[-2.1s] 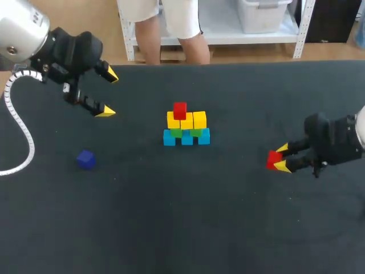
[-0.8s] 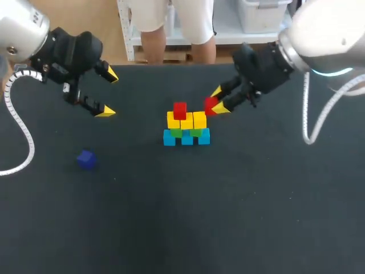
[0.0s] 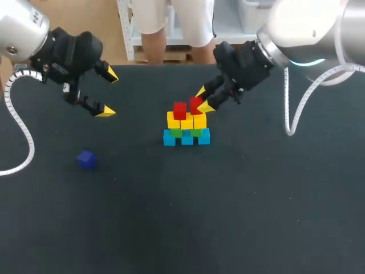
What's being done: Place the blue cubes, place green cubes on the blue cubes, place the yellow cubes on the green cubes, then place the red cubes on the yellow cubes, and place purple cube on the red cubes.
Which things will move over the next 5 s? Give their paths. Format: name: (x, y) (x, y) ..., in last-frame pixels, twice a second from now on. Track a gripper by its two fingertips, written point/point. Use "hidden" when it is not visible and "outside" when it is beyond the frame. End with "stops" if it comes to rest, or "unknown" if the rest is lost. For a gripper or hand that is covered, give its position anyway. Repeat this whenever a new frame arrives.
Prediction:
robot's left gripper: (115, 81)/(111, 112) (115, 81)/(111, 112) (115, 81)/(111, 112) (115, 81)/(111, 112) (115, 81)/(111, 112) (115, 81)/(111, 112) (115, 81)/(111, 112) (115, 81)/(111, 112) (112, 84)/(106, 116) (99, 91)/(78, 121) (95, 99)/(75, 129)
robot's right gripper: (200, 109)/(198, 101) (197, 110)/(195, 102) (196, 111)/(194, 103) (195, 112)/(194, 103) (196, 113)/(194, 105) (196, 114)/(194, 105) (196, 116)/(194, 104) (204, 114)/(200, 90) (228, 115)/(223, 88) (240, 125)/(238, 97) (261, 132)/(256, 103)

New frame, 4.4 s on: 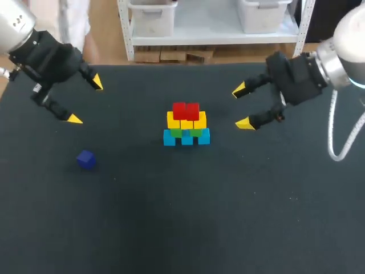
purple cube: (86, 159) (86, 159) (86, 159) (86, 159) (86, 159) (86, 159) (87, 159) (101, 135) (124, 119) (152, 109) (180, 98)
robot's left gripper: (100, 89)/(81, 120) (95, 98)/(75, 127) (95, 109)/(75, 138) (93, 130)/(75, 159) (95, 143)/(78, 171) (93, 144)/(78, 167) (90, 152)/(84, 160) (97, 130)/(93, 139) (126, 96)/(124, 107) (164, 88)/(163, 98) (185, 87)/(184, 96)
robot's right gripper: (237, 124)/(235, 96) (255, 132)/(252, 102) (271, 129)/(266, 101) stops

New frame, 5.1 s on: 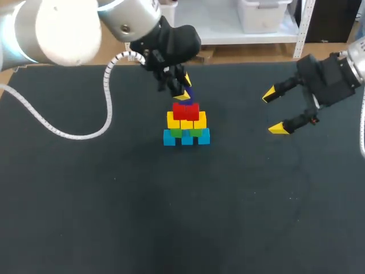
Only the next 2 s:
robot's left gripper: (187, 86)/(186, 96) (191, 91)/(190, 100) (187, 91)/(187, 100) (187, 92)/(187, 101) (187, 88)/(186, 105)

